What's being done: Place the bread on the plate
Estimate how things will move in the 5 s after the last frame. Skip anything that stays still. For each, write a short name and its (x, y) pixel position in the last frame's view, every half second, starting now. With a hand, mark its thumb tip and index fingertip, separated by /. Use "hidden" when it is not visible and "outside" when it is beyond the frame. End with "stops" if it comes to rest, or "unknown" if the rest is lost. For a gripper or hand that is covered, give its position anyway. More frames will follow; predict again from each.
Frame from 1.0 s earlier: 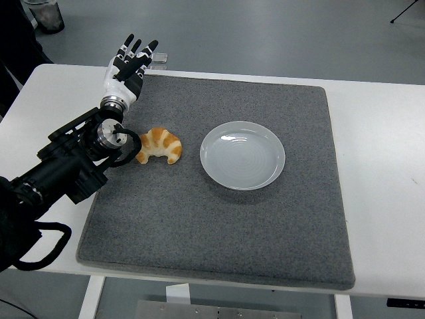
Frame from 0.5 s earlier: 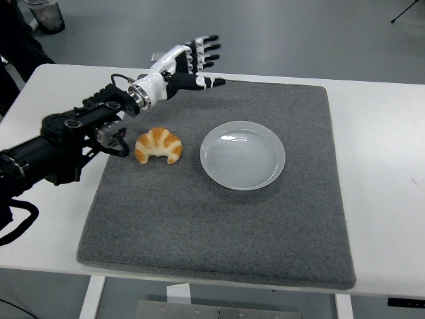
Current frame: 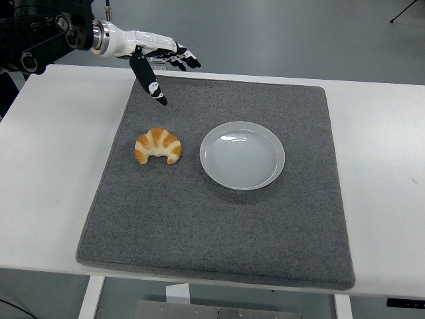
croissant: (158, 146) (158, 146) (158, 146) (158, 146) (156, 148) (154, 145) (173, 88) (214, 61) (246, 126) (234, 153) (234, 152)
white and black robot hand: (165, 104)/(200, 66) (147, 140)/(186, 115) (144, 146)/(177, 124) (147, 153)/(177, 134) (154, 159)/(179, 146) (154, 156)/(175, 140) (174, 99)/(198, 82) (214, 73)/(241, 56) (246, 135)/(271, 122) (234, 161)/(256, 149) (233, 162)/(258, 150)

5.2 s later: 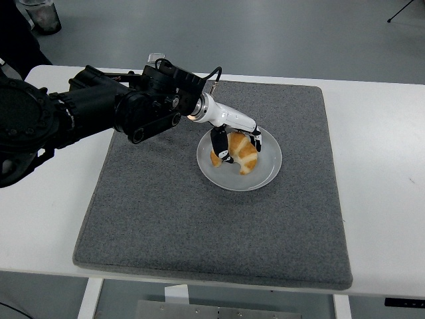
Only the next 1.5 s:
white and black robot hand: (232, 162)/(259, 151) (259, 117)/(291, 81) (245, 32)/(237, 0) (195, 23)/(178, 0)

